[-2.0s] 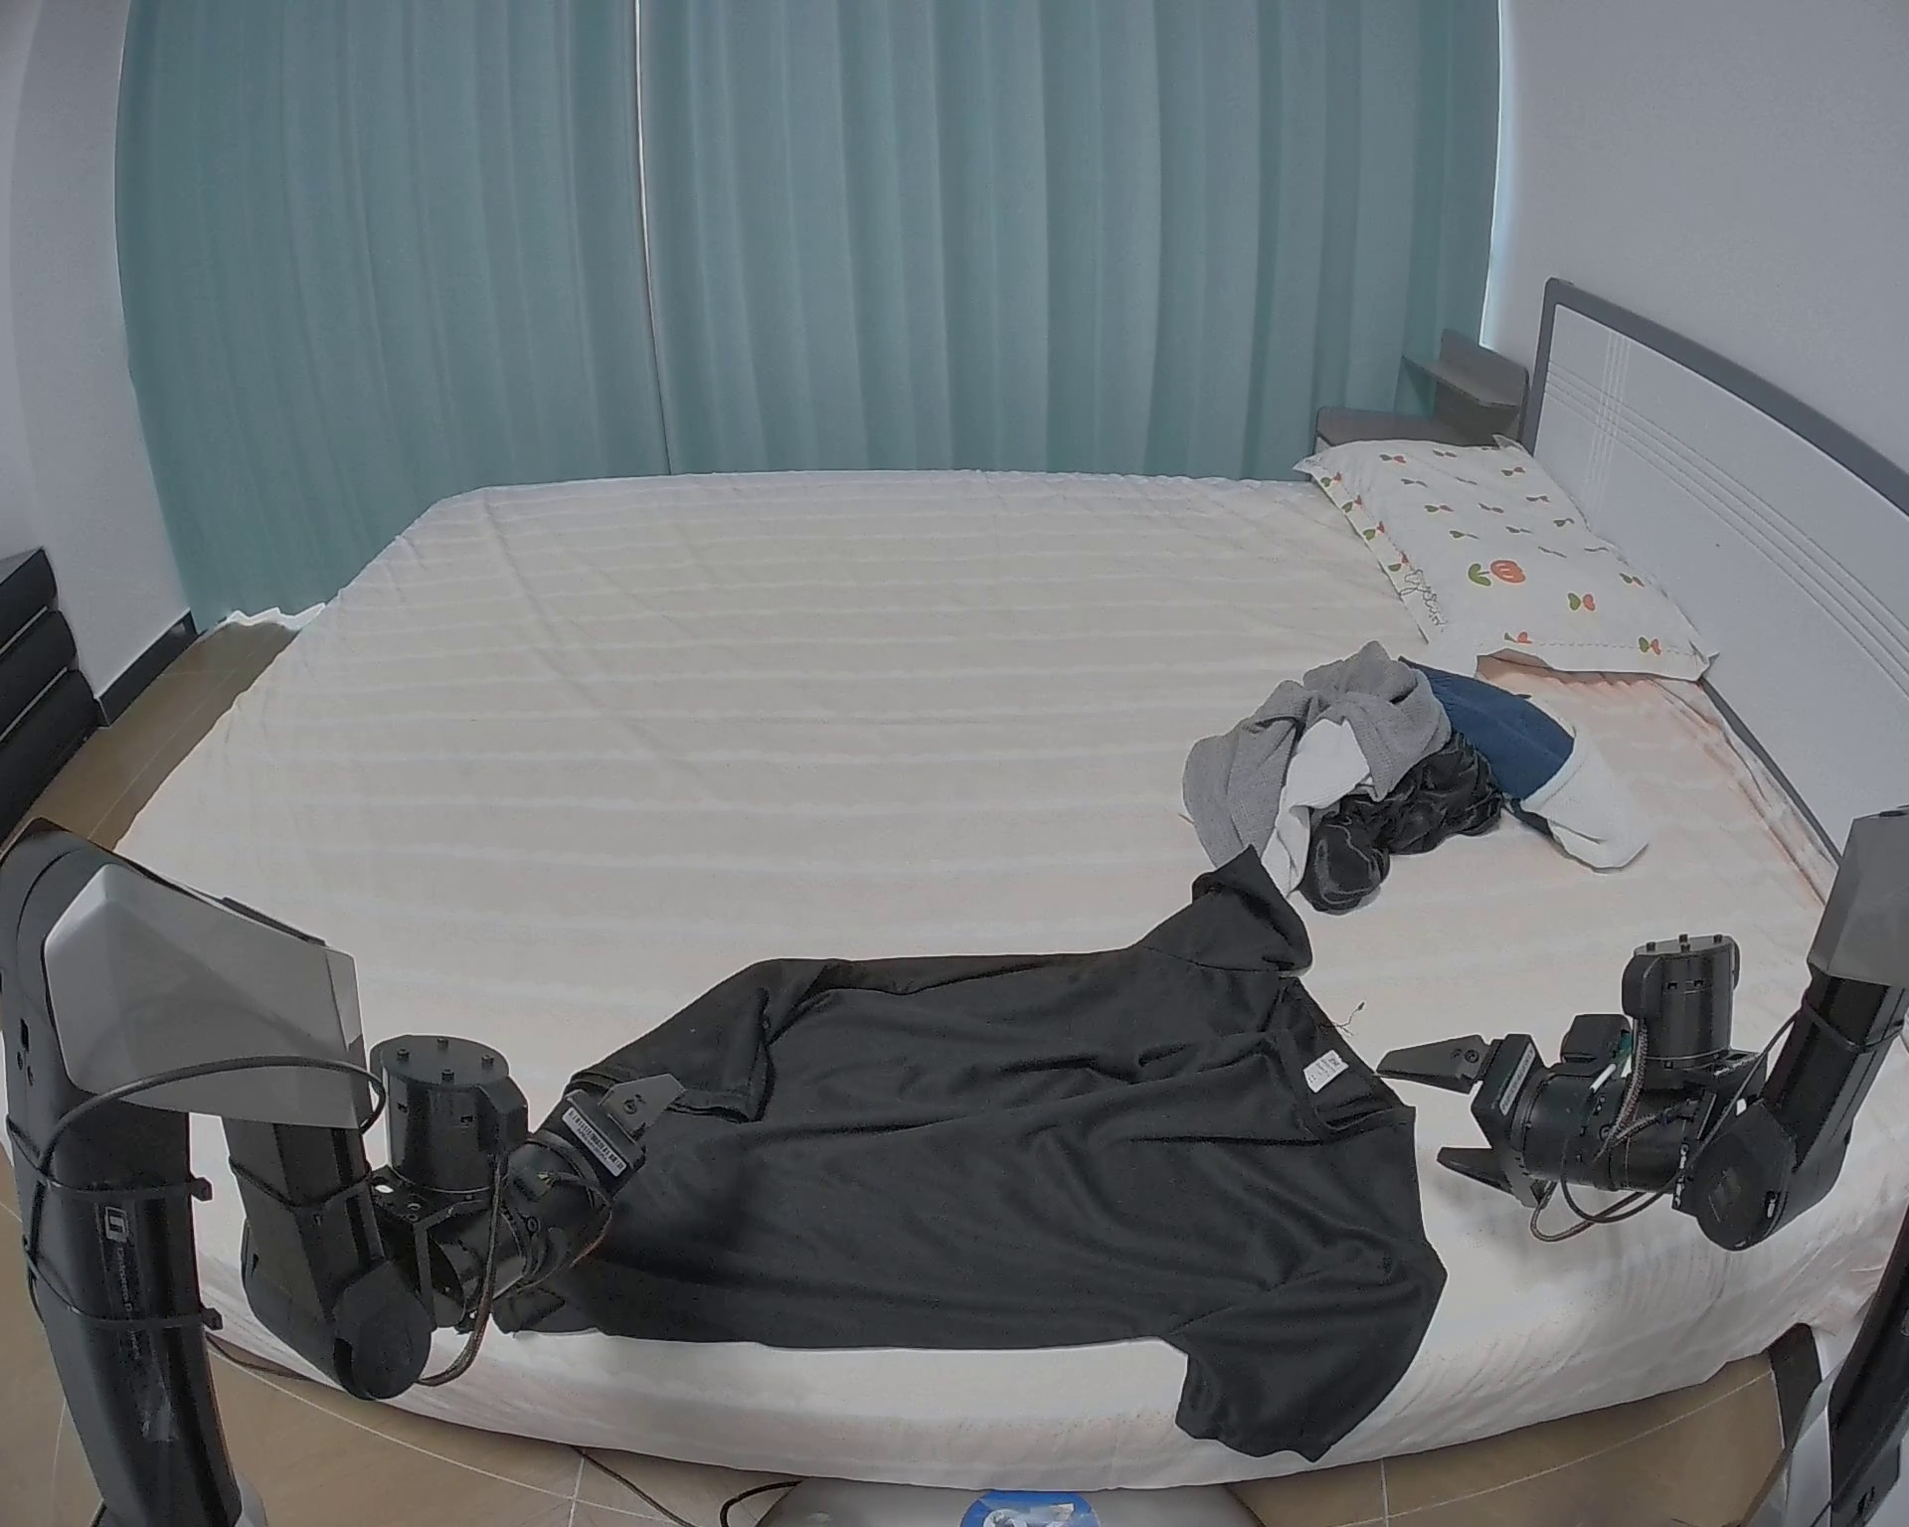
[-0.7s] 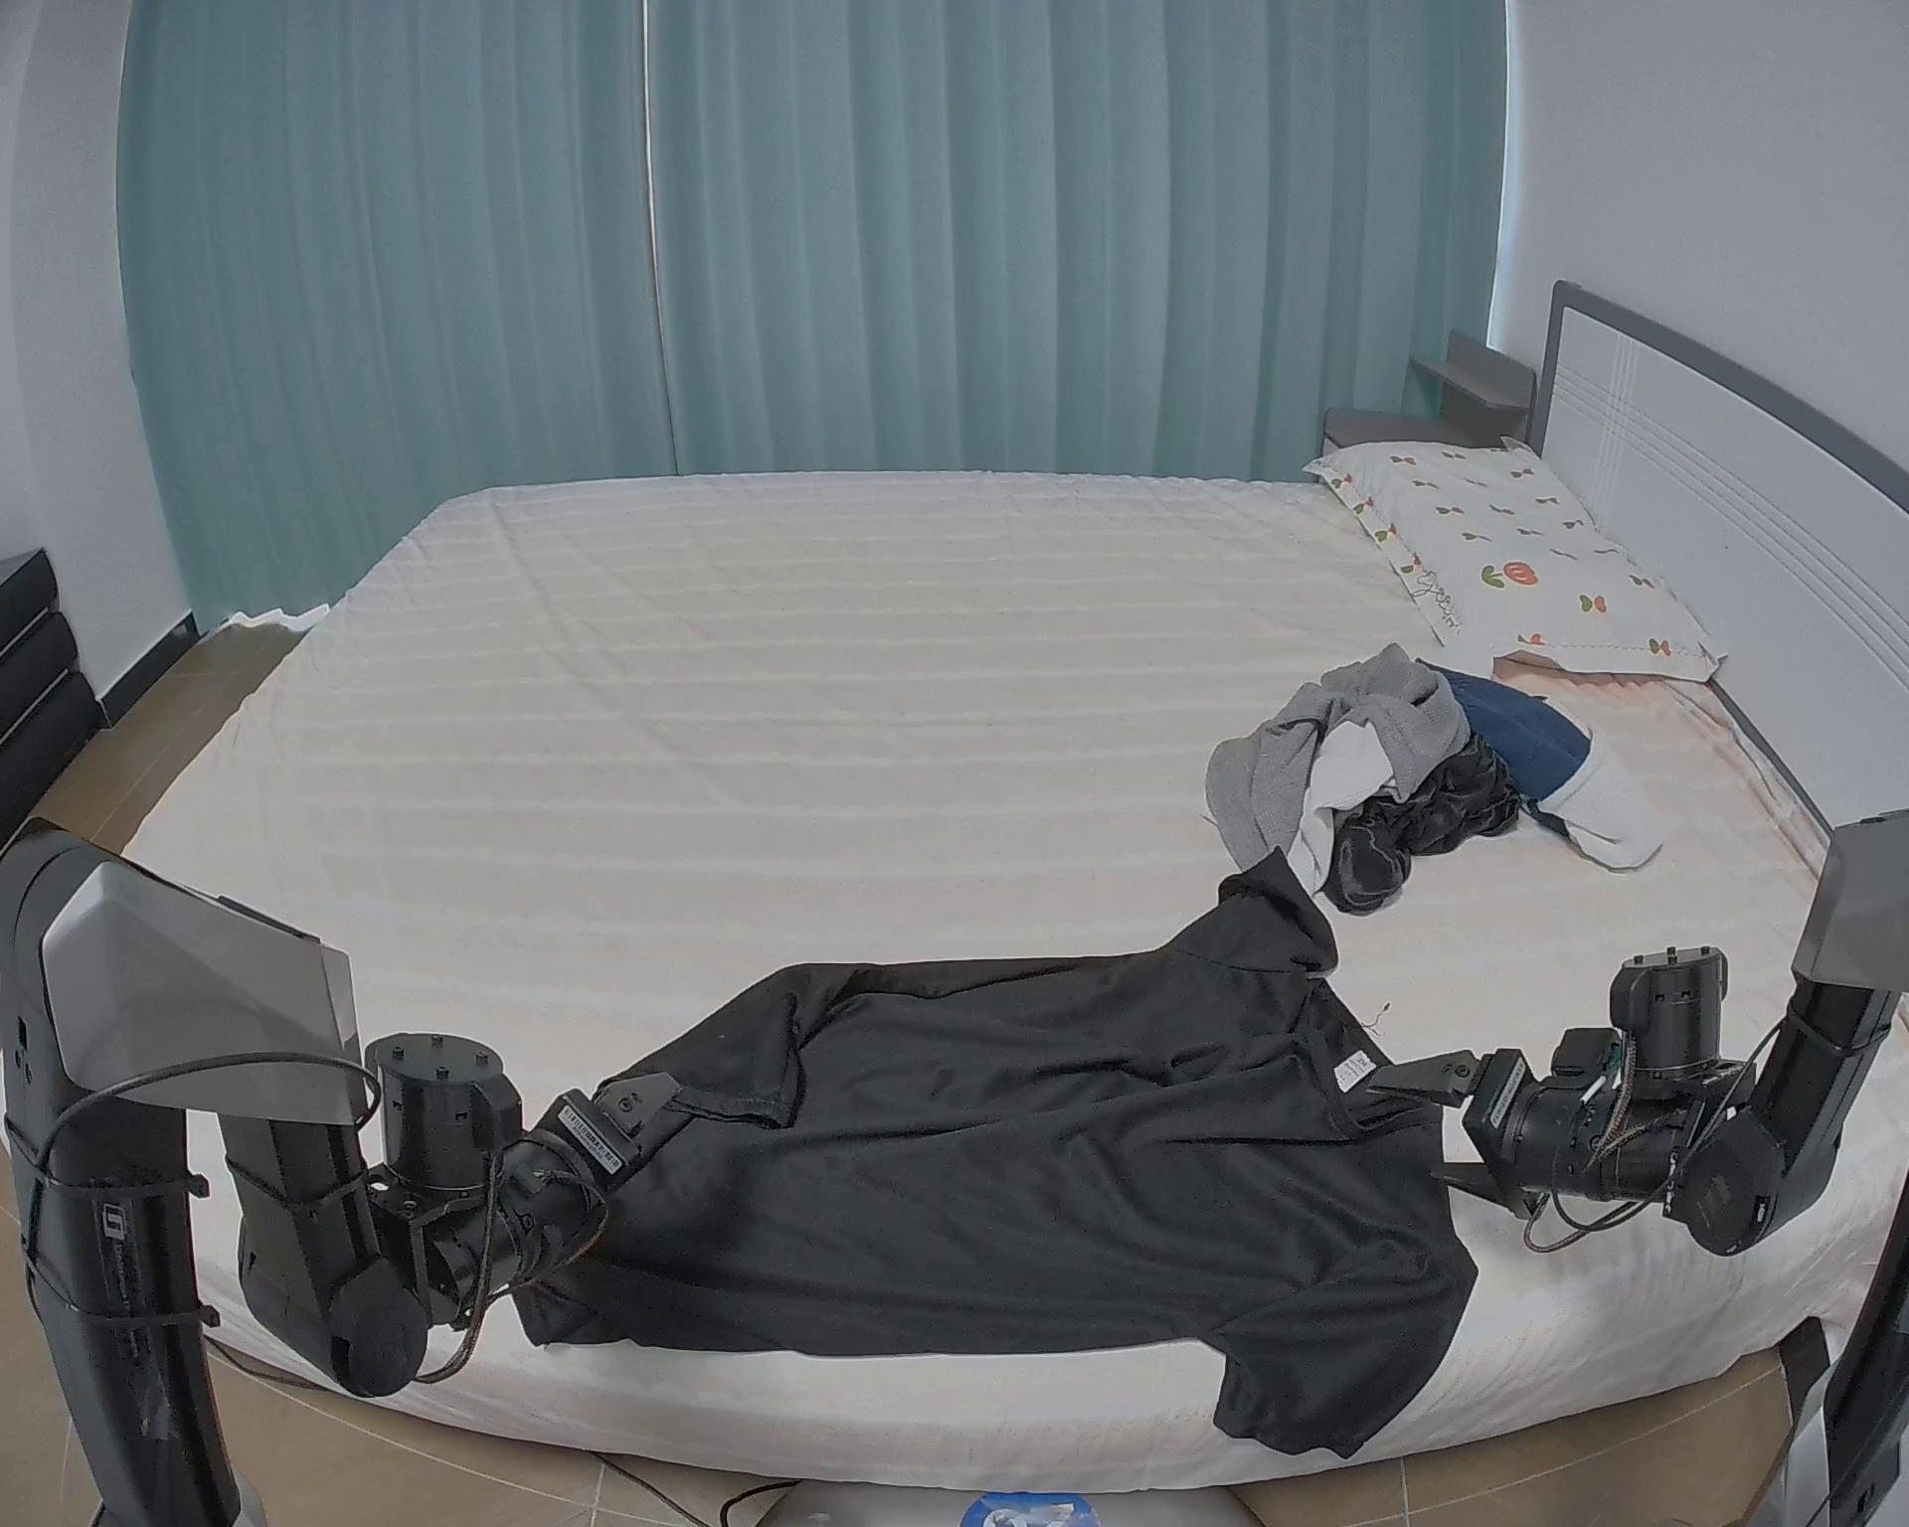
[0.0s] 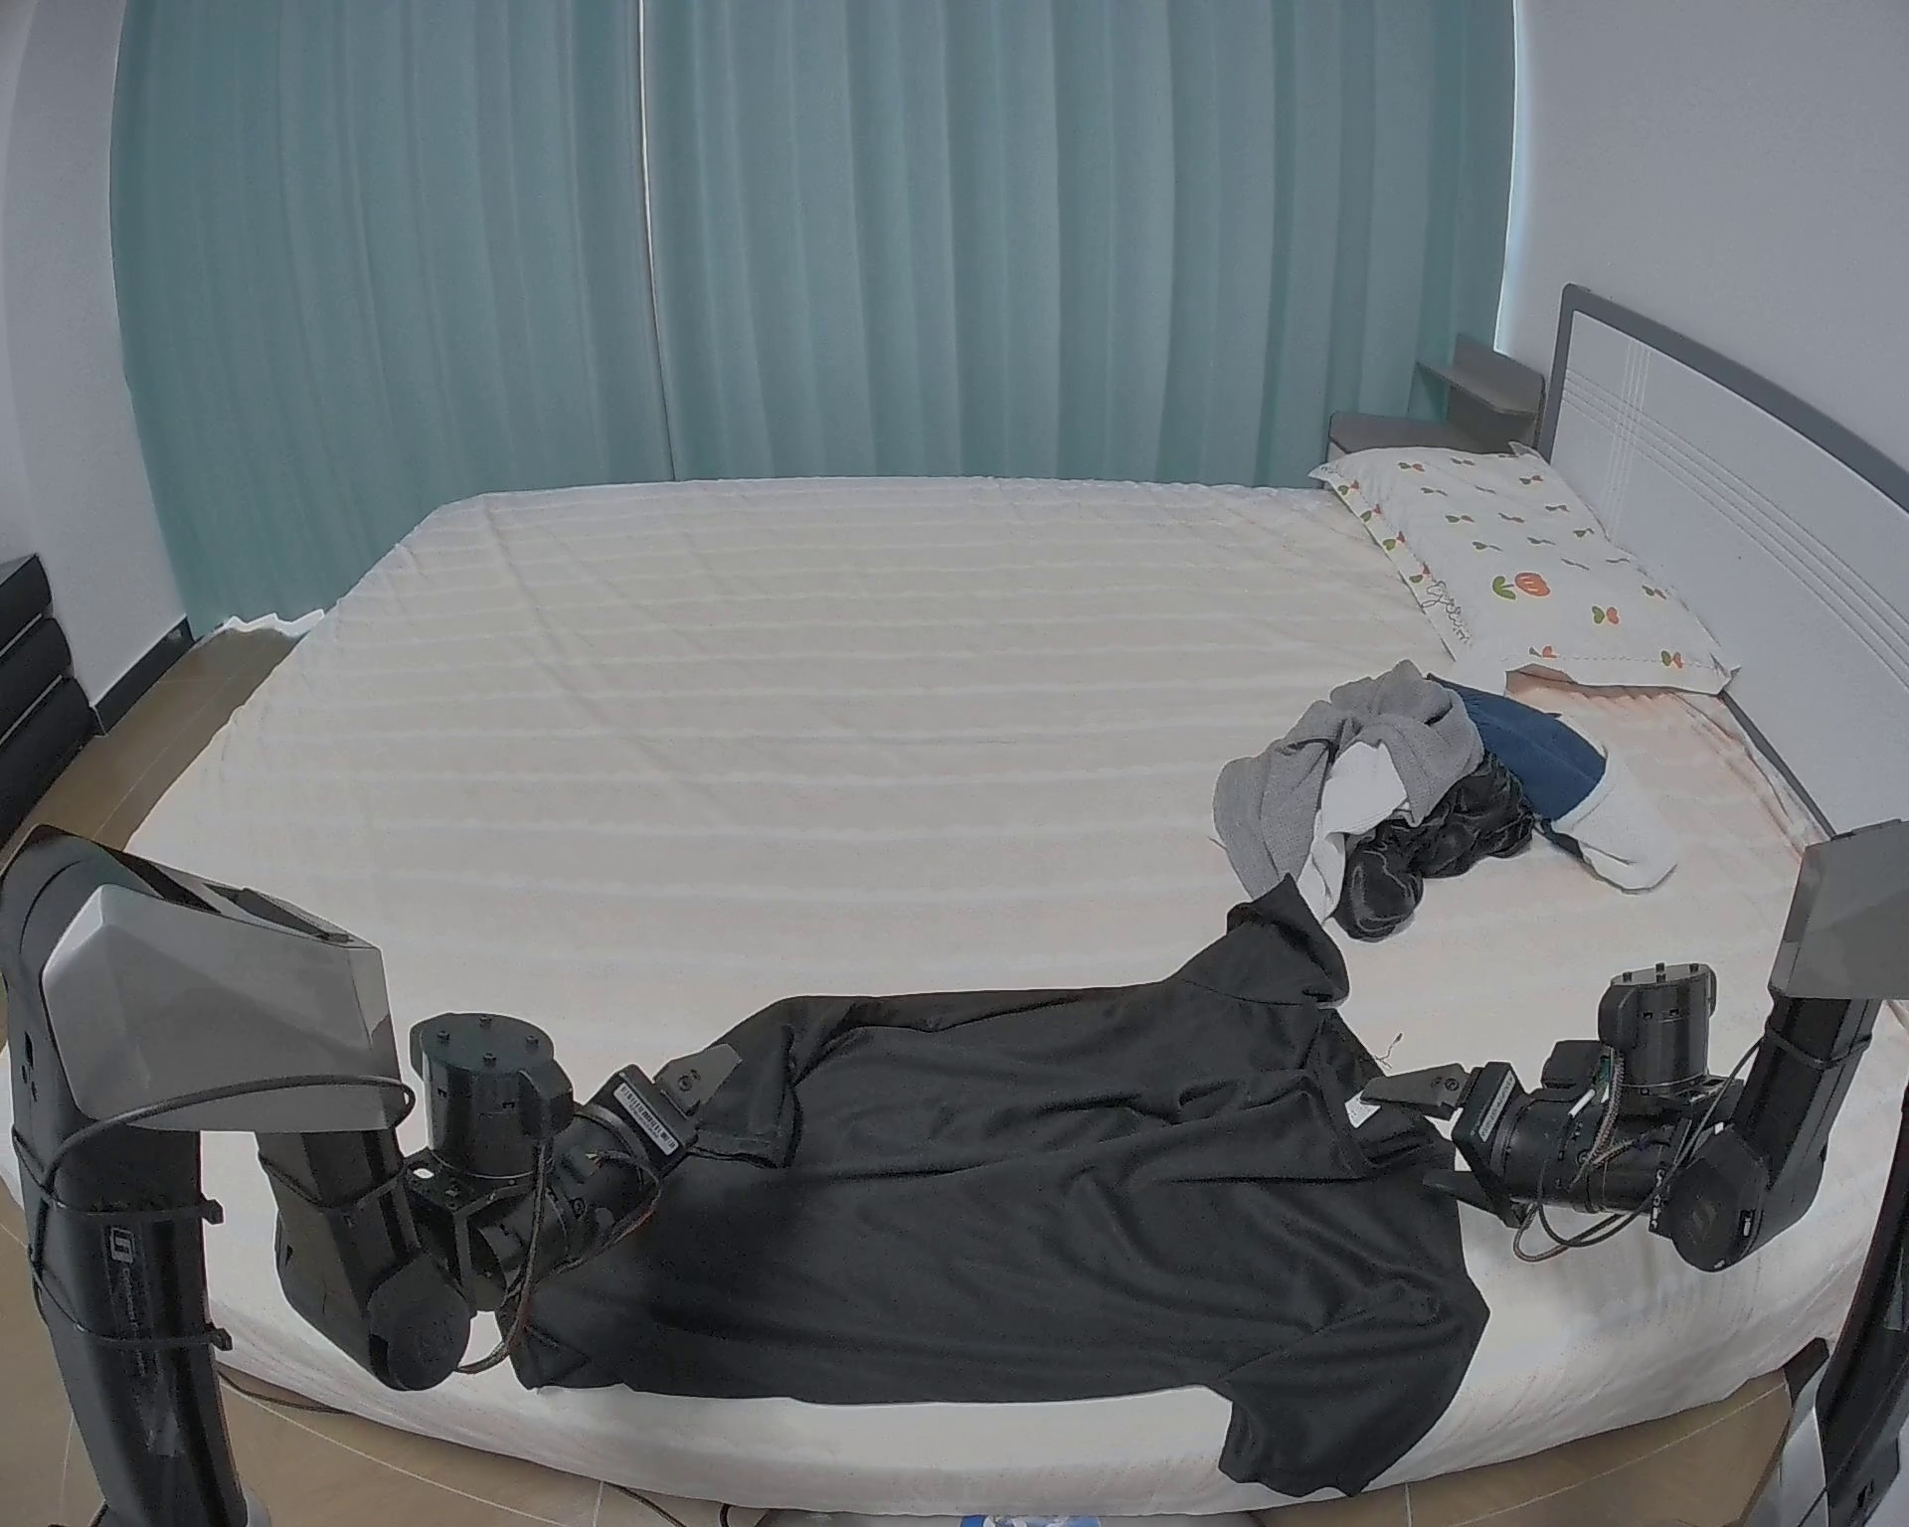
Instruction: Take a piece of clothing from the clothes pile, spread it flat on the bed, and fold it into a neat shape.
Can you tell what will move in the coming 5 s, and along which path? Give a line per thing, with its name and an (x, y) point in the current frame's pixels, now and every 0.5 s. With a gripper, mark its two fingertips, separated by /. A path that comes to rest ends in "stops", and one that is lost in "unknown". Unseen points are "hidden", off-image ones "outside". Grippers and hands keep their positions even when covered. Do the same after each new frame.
black T-shirt: (1056, 1205) (1056, 1205) (1056, 1205) (1054, 1203) (1036, 1191) (1003, 1171) (983, 1167) (972, 1169) (972, 1169) (972, 1160) (970, 1115)
robot's left gripper: (646, 1137)/(735, 1056) (703, 1154)/(817, 1094) (717, 1148)/(839, 1098) (750, 1124)/(797, 1108) (712, 1029)/(718, 1026) (604, 923)/(609, 919) (560, 919)/(565, 914) (518, 946)/(568, 900) (509, 1026)/(588, 947) (506, 1136)/(582, 1050) (506, 1232)/(592, 1159)
robot's right gripper: (1371, 1078)/(1430, 1162) (1359, 1109)/(1418, 1189) (1343, 1114)/(1410, 1189) (1338, 1131)/(1406, 1204) (1339, 1134)/(1406, 1208) (1337, 1137)/(1405, 1209) (1334, 1138)/(1403, 1211) (1334, 1135)/(1402, 1208) (1335, 1136)/(1403, 1209) (1335, 1136)/(1403, 1209) (1349, 1117)/(1414, 1191)

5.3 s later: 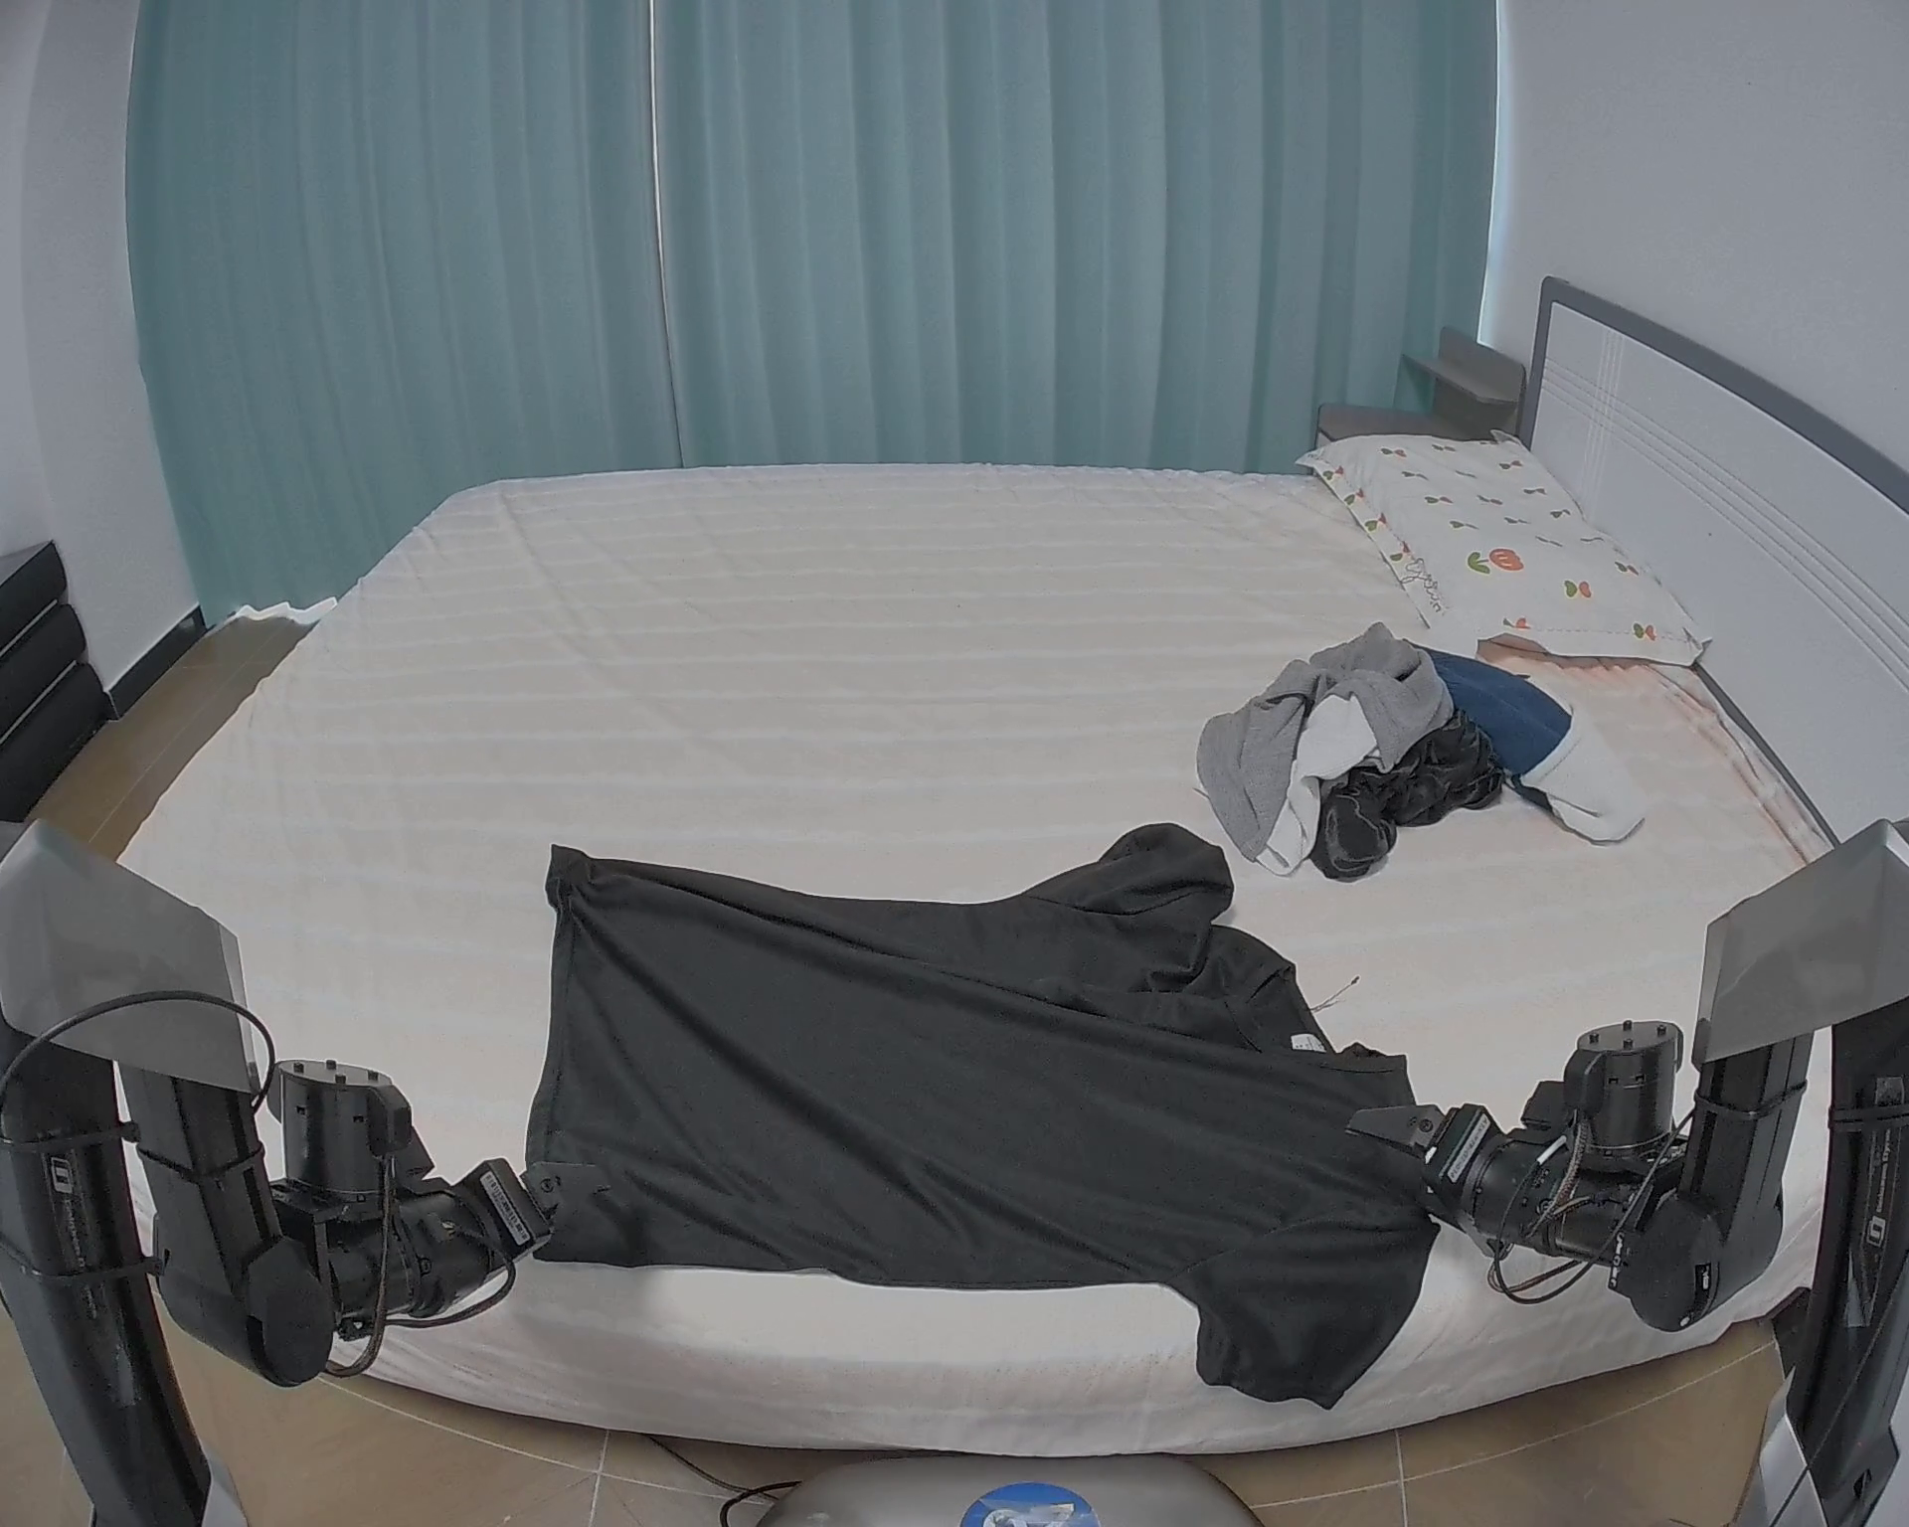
black T-shirt: (969, 1089) (969, 1083) (968, 1083) (965, 1084) (959, 1097) (951, 1115) (948, 1124) (946, 1130) (946, 1130) (971, 1134) (989, 1158)
robot's left gripper: (510, 1241)/(600, 1179) (519, 1238)/(618, 1187) (553, 1222)/(558, 1219) (510, 1212)/(515, 1209) (460, 1222)/(465, 1219) (419, 1245)/(425, 1243) (420, 1305)/(426, 1304) (396, 1289)/(498, 1253) (414, 1206)/(491, 1132) (422, 1202)/(497, 1127) (465, 1208)/(529, 1120)
robot's right gripper: (1360, 1110)/(1423, 1185) (1361, 1110)/(1424, 1185) (1367, 1135)/(1438, 1199) (1375, 1181)/(1425, 1213) (1424, 1247)/(1429, 1249) (1427, 1310)/(1433, 1310) (1429, 1302)/(1434, 1302) (1385, 1231)/(1478, 1249) (1378, 1170)/(1458, 1216) (1384, 1138)/(1459, 1194) (1394, 1065)/(1457, 1137)

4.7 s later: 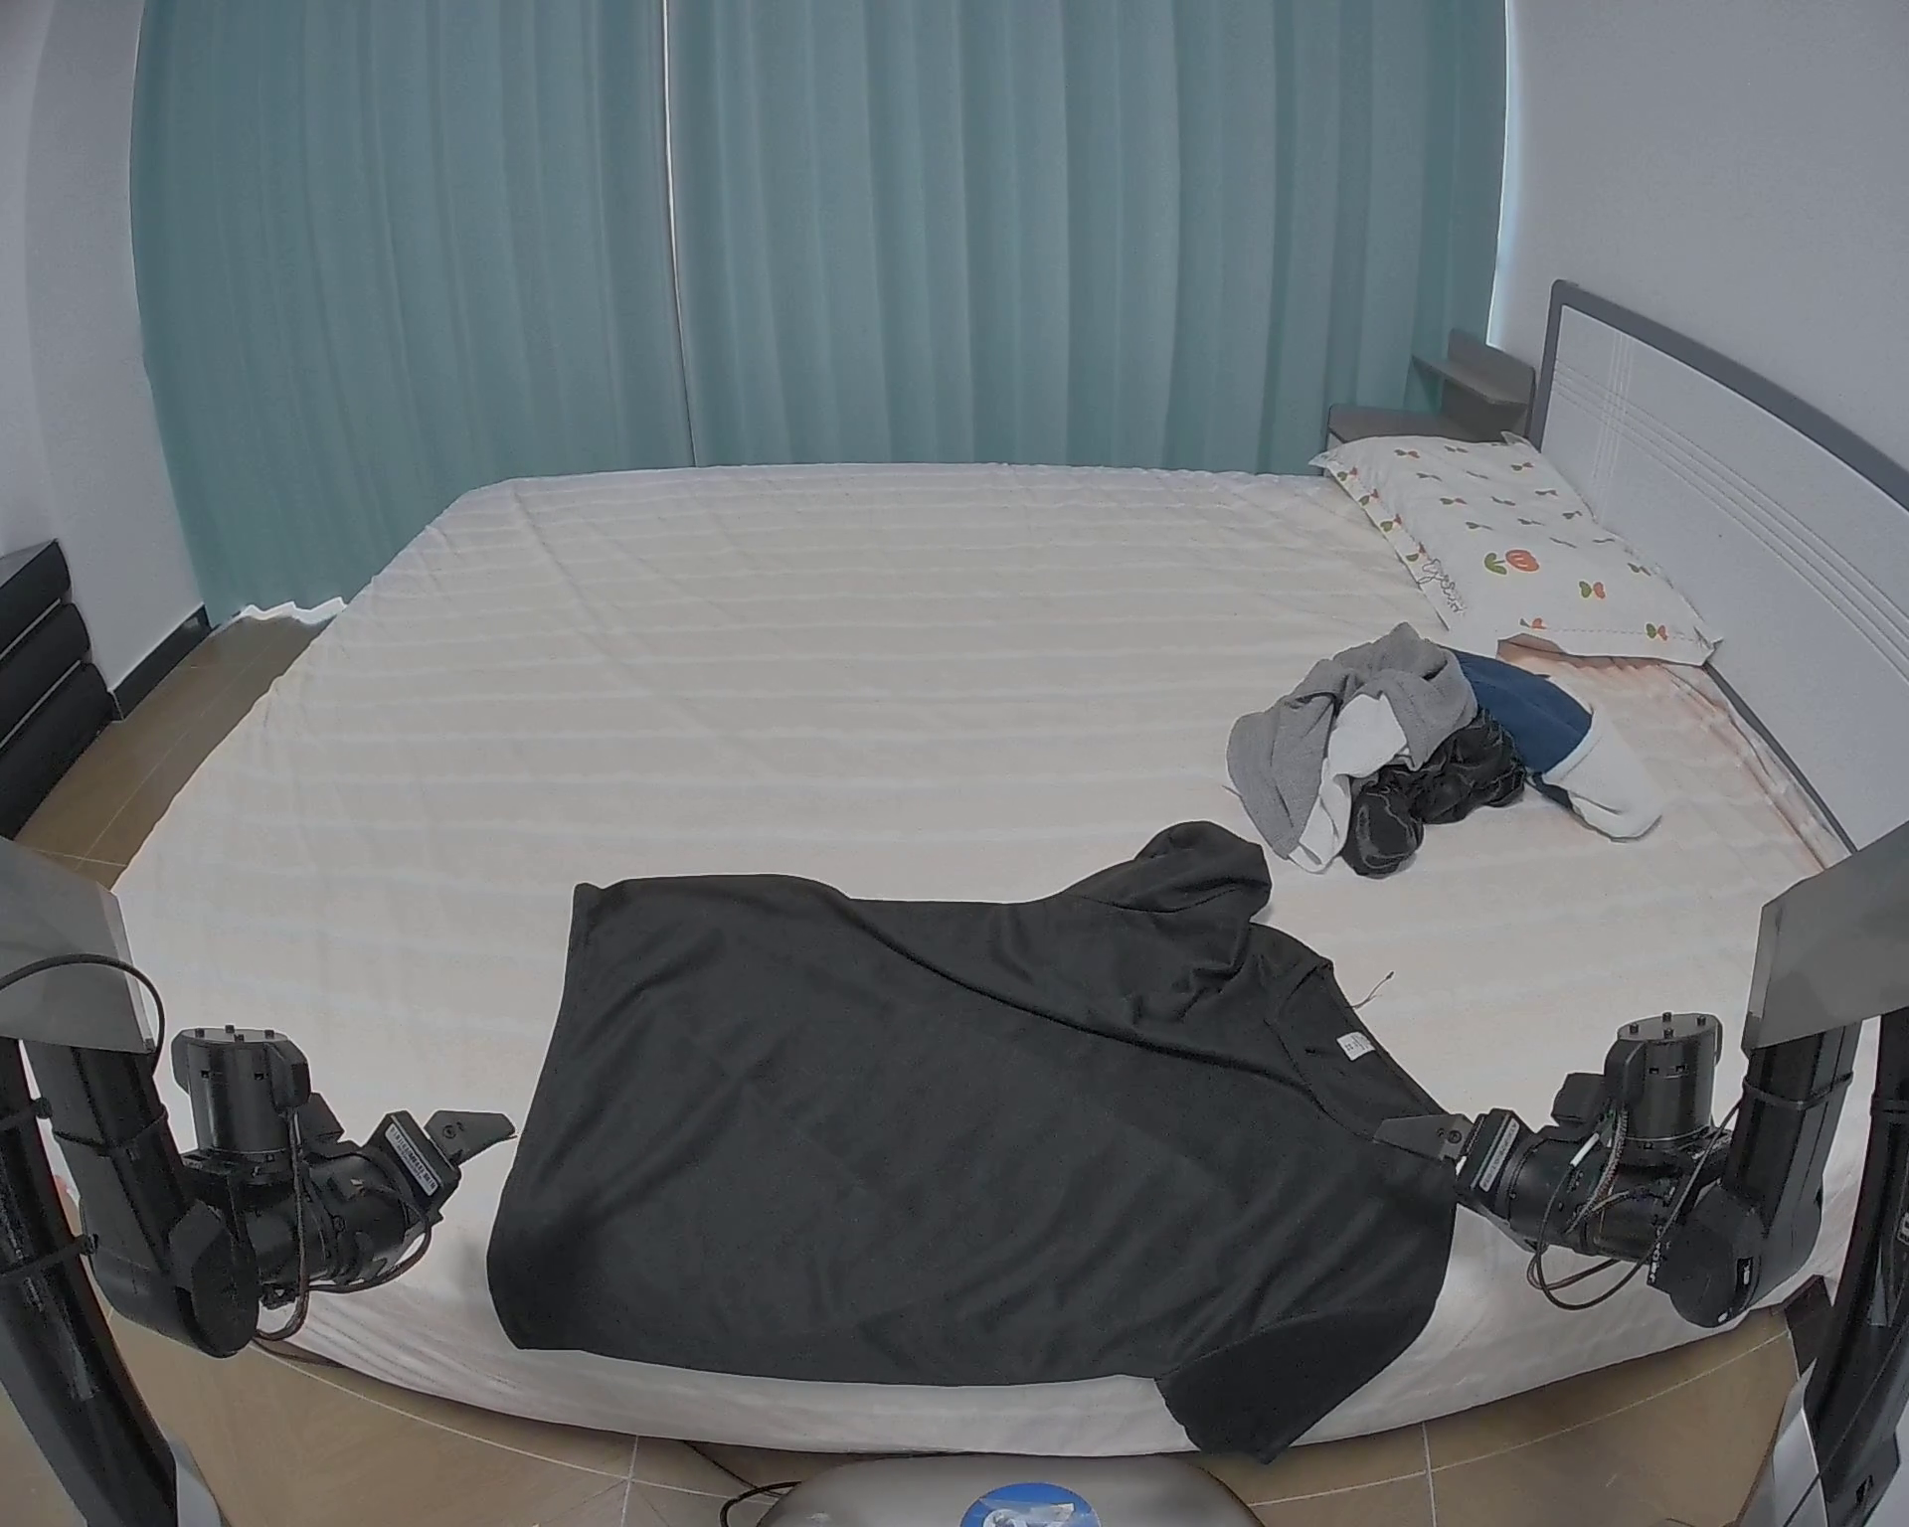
black T-shirt: (987, 1136) (990, 1172) (990, 1176) (990, 1180) (995, 1171) (999, 1164) (997, 1166) (996, 1166) (996, 1166) (1001, 1157) (1008, 1156)
robot's left gripper: (442, 1209)/(512, 1125) (468, 1206)/(531, 1116) (495, 1199)/(553, 1103) (508, 1201)/(566, 1104) stops
robot's right gripper: (1392, 1113)/(1462, 1175) (1365, 1026)/(1430, 1099) (1278, 904)/(1354, 979) (1234, 869)/(1323, 920) (1245, 823)/(1250, 826) (1227, 752)/(1233, 755) (1215, 766)/(1296, 807) (1260, 835)/(1336, 876) (1245, 863)/(1313, 898) (1308, 838)/(1312, 841) (1325, 841)/(1329, 843)

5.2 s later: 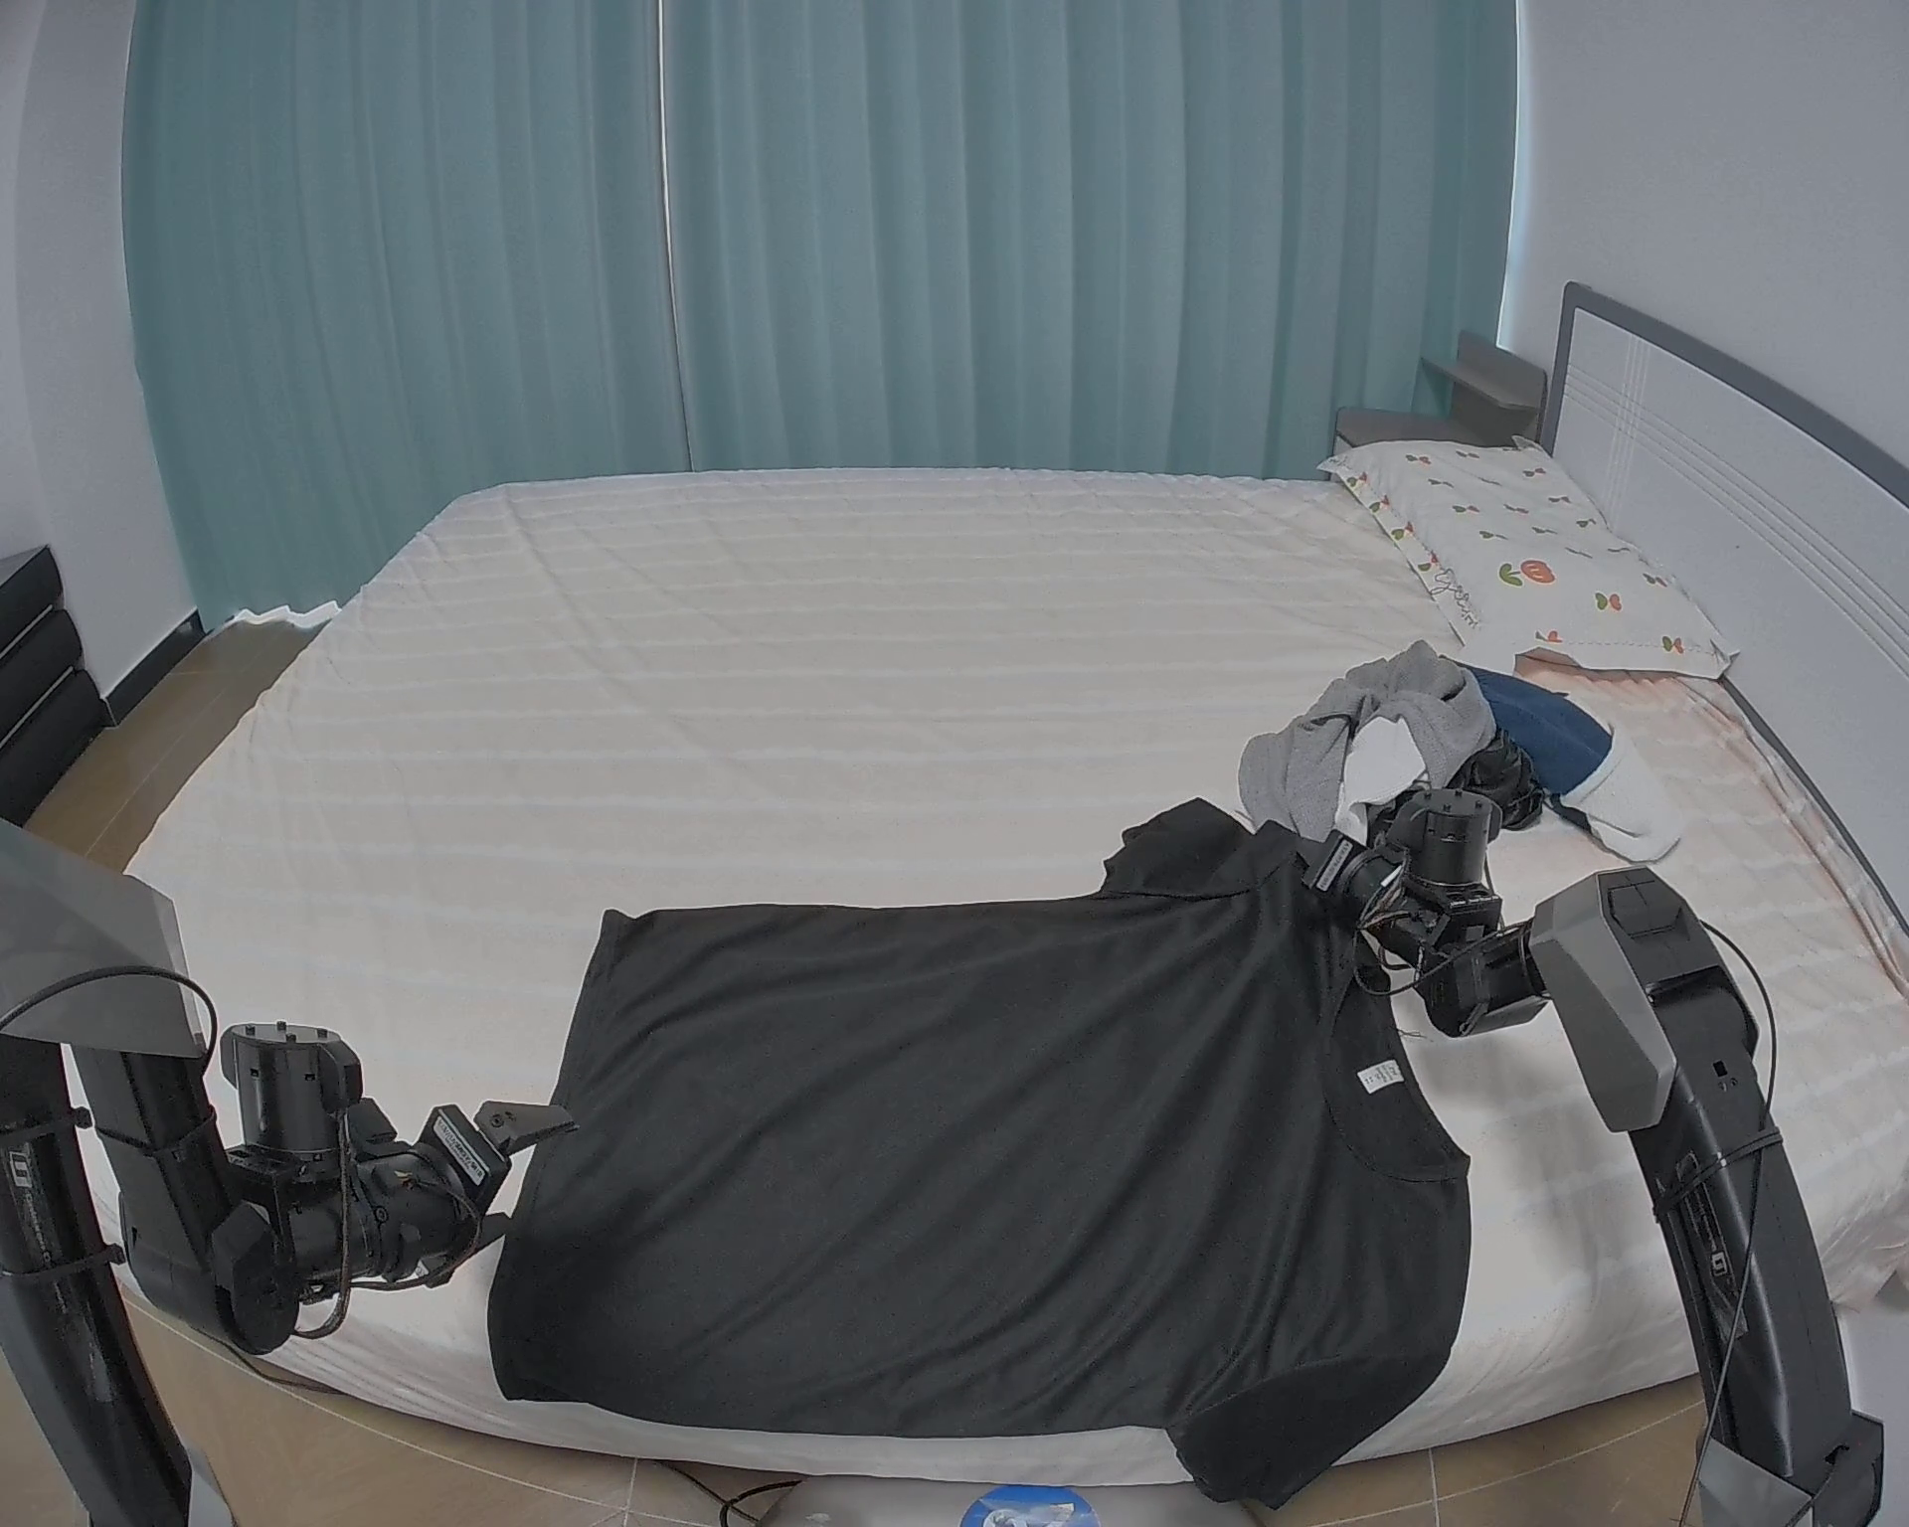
black T-shirt: (1011, 1157) (1011, 1157) (1011, 1157) (1011, 1157) (1011, 1132) (1004, 1113) (995, 1095) (986, 1077) (976, 1080) stops
robot's left gripper: (508, 1215)/(566, 1118) (508, 1216)/(566, 1120) (513, 1231)/(569, 1138) (527, 1259)/(584, 1169) (533, 1266)/(592, 1177) (535, 1265)/(595, 1176) (536, 1261)/(594, 1171) (537, 1262)/(596, 1172) (505, 1240)/(571, 1159) (444, 1270)/(533, 1233) (452, 1286)/(541, 1249)
robot's right gripper: (1305, 828)/(1335, 847) (1295, 873)/(1371, 917) (1347, 972)/(1422, 1034) (1375, 1083)/(1421, 1170) (1380, 1111)/(1425, 1199) stops

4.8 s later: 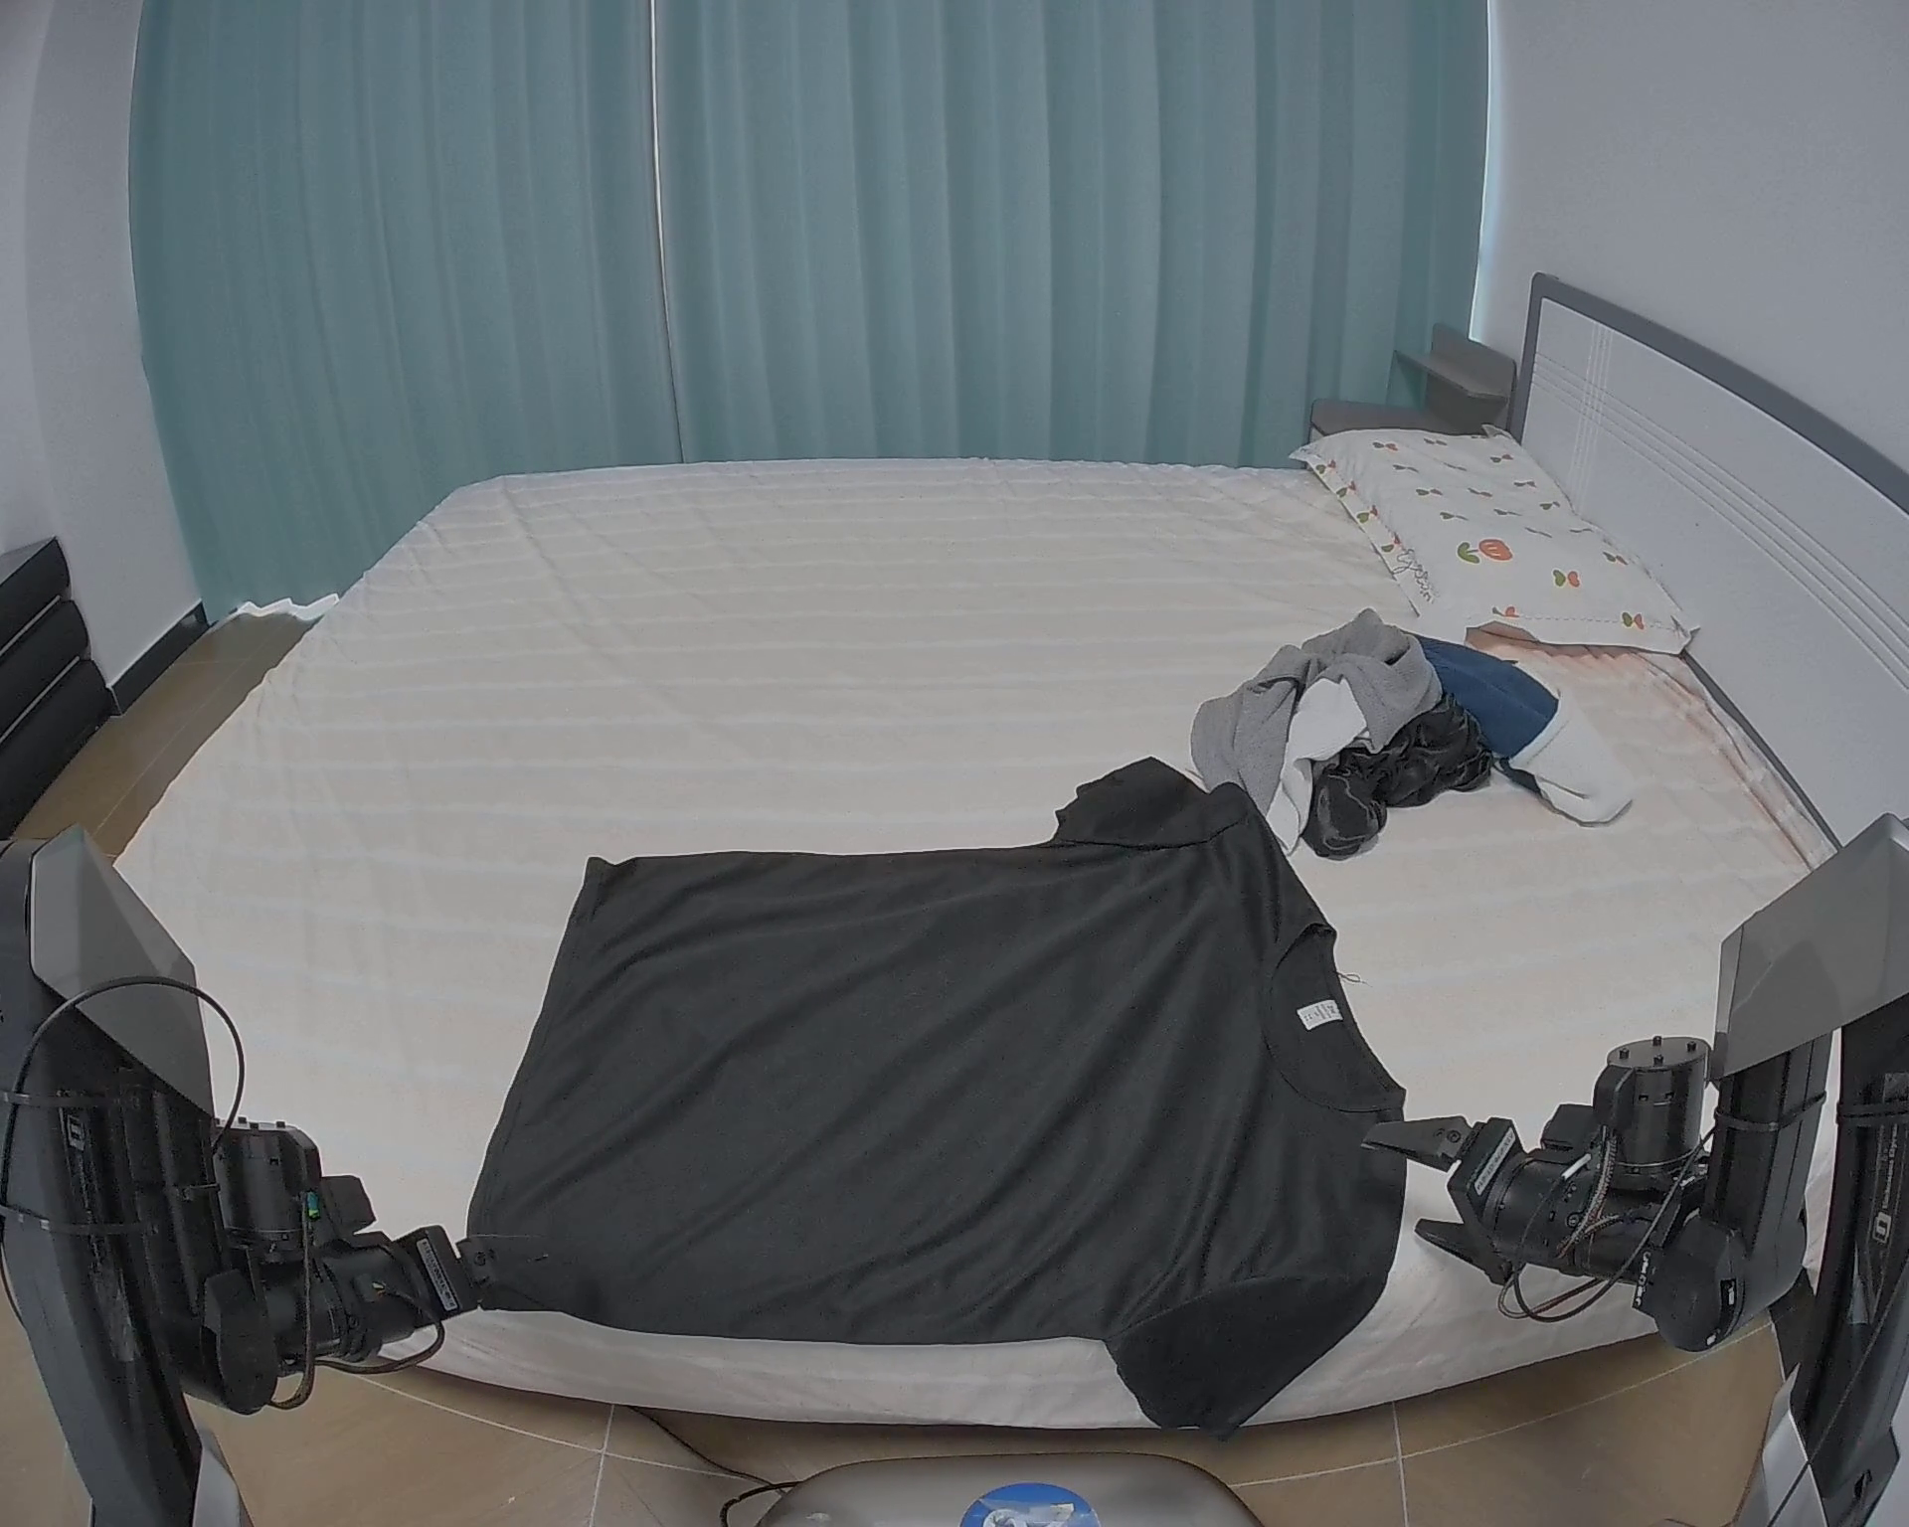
robot's left gripper: (449, 1284)/(538, 1247) (453, 1278)/(543, 1242) (454, 1277)/(545, 1241) (450, 1282)/(544, 1249) (457, 1282)/(556, 1253) (462, 1283)/(562, 1256) (463, 1280)/(567, 1255) (460, 1287)/(564, 1261) (455, 1264)/(552, 1232) (472, 1253)/(570, 1224) (490, 1247)/(568, 1225)

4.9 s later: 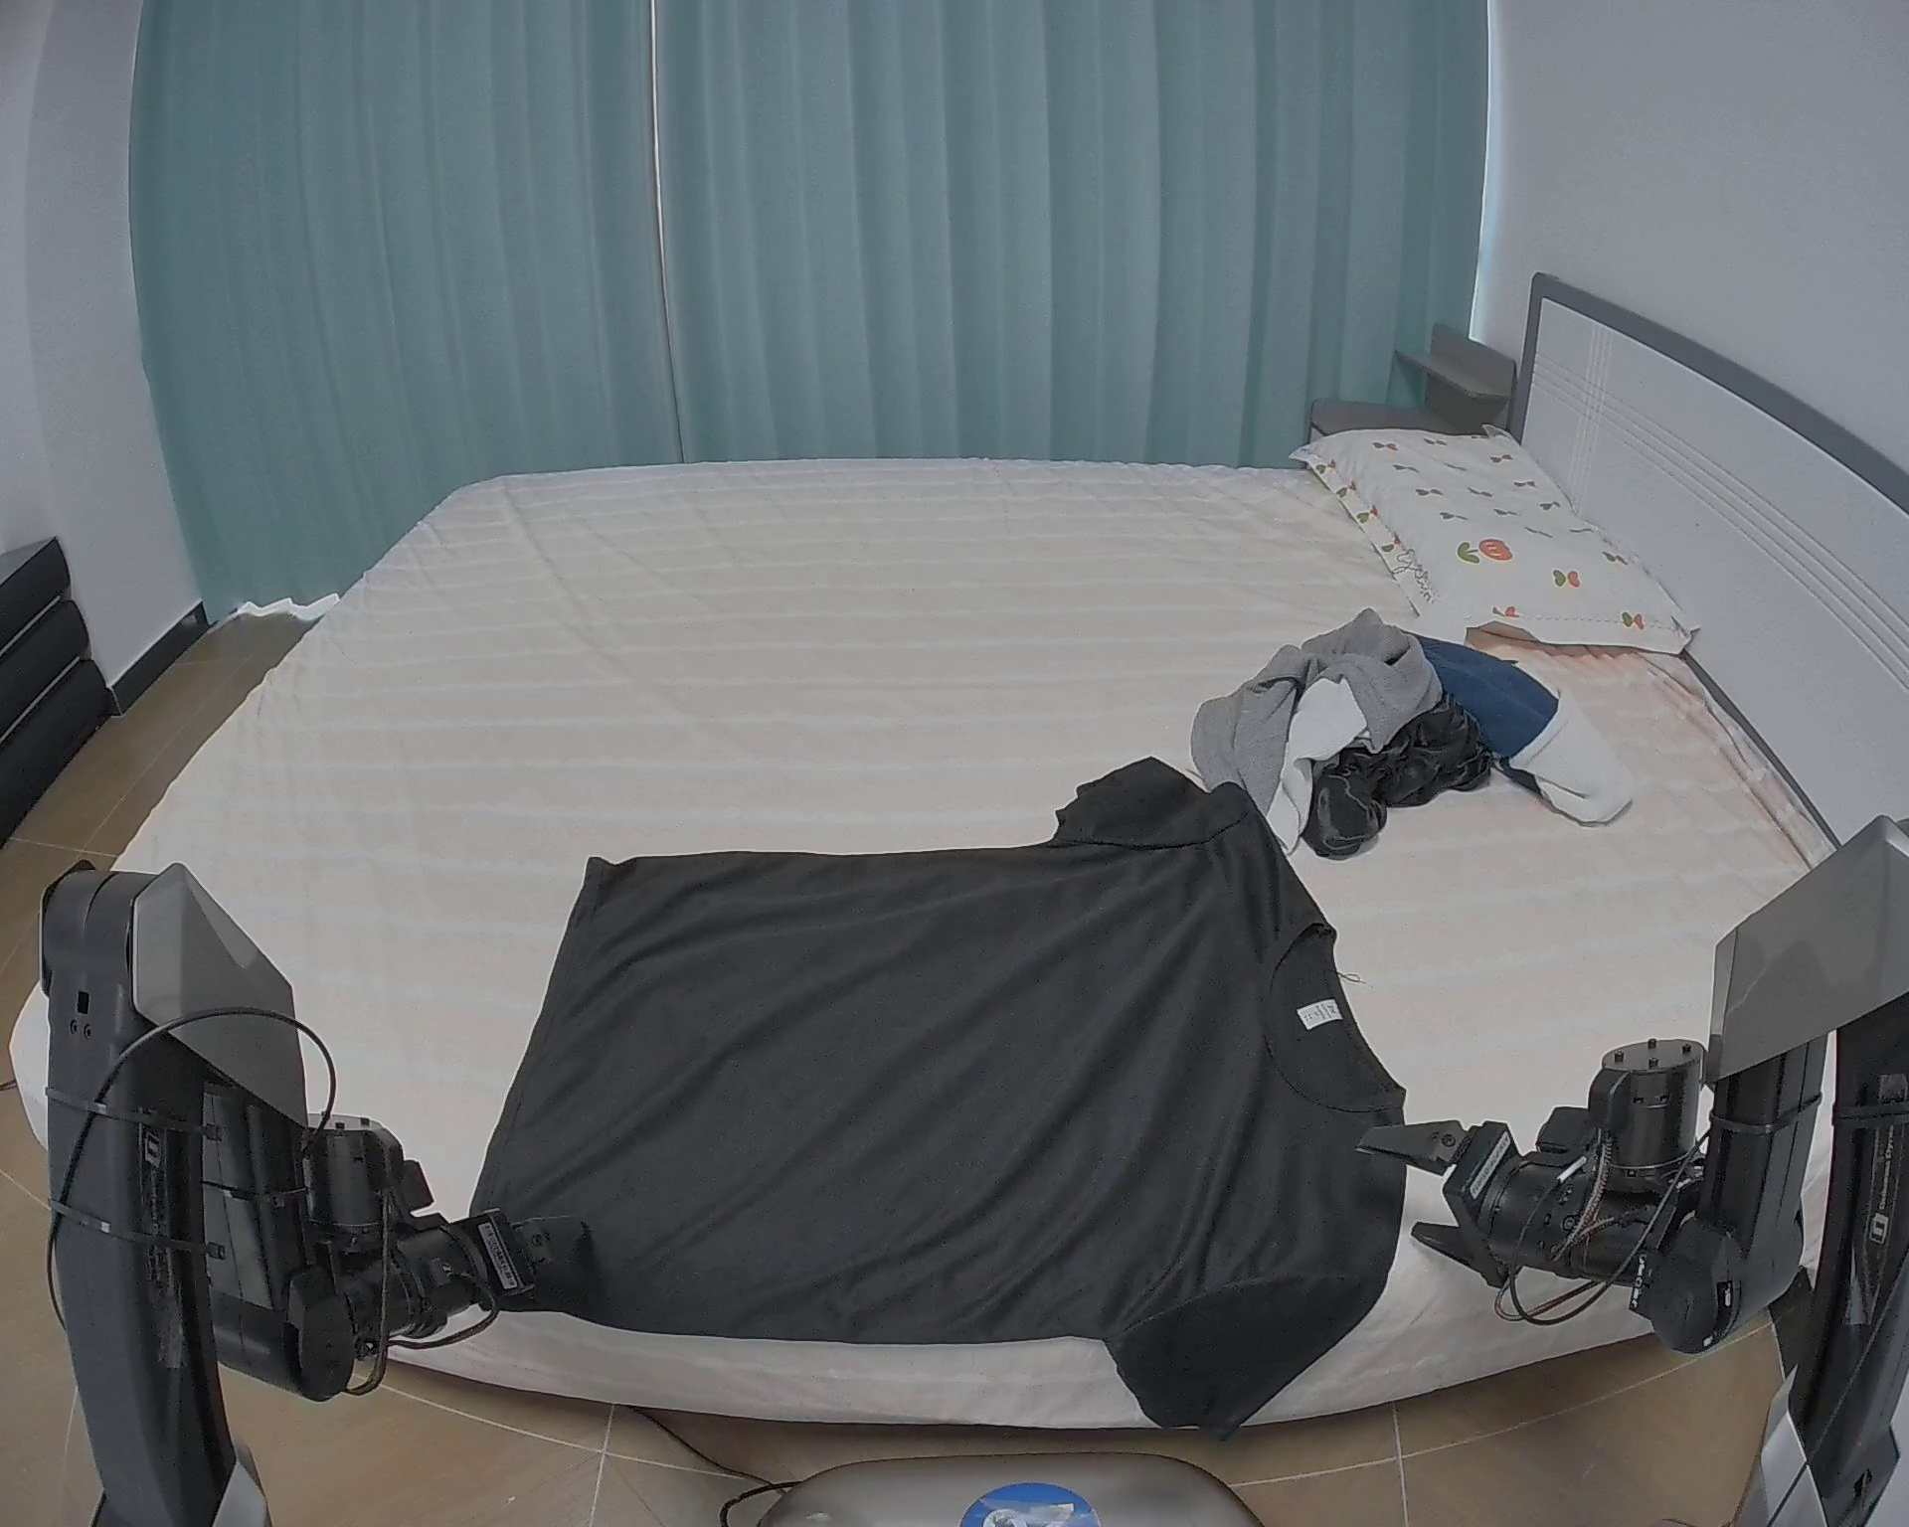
robot's left gripper: (481, 1249)/(578, 1222) (513, 1250)/(520, 1248) (480, 1253)/(504, 1245) (456, 1264)/(553, 1233) (506, 1263)/(546, 1252) (497, 1221)/(502, 1218) (483, 1180)/(487, 1177) stops
robot's right gripper: (1370, 1129)/(1419, 1215) (1370, 1130)/(1419, 1216) (1371, 1130)/(1419, 1216) (1371, 1130)/(1419, 1216) (1371, 1129)/(1419, 1215) (1371, 1126)/(1419, 1212) (1352, 1104)/(1409, 1175) (1354, 1096)/(1423, 1152) (1353, 1112)/(1427, 1162) (1386, 1111)/(1392, 1114) (1401, 1001)/(1406, 1004)

